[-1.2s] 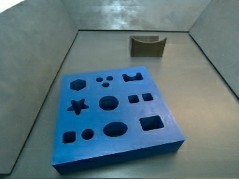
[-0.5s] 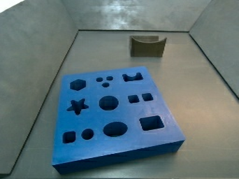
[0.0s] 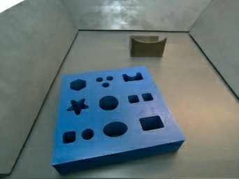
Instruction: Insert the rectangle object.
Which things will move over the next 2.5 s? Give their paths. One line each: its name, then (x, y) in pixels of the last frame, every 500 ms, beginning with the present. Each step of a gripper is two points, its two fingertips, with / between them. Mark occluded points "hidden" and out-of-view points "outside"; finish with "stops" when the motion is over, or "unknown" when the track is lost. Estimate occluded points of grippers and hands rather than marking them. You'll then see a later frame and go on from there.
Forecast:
light blue rectangular block: hidden (128, 3) (146, 37) (153, 74) (154, 98) (155, 106)
robot gripper: outside outside (157, 37)/(138, 29) (161, 78)/(146, 66) (161, 104)/(150, 90) (160, 111)/(153, 96)

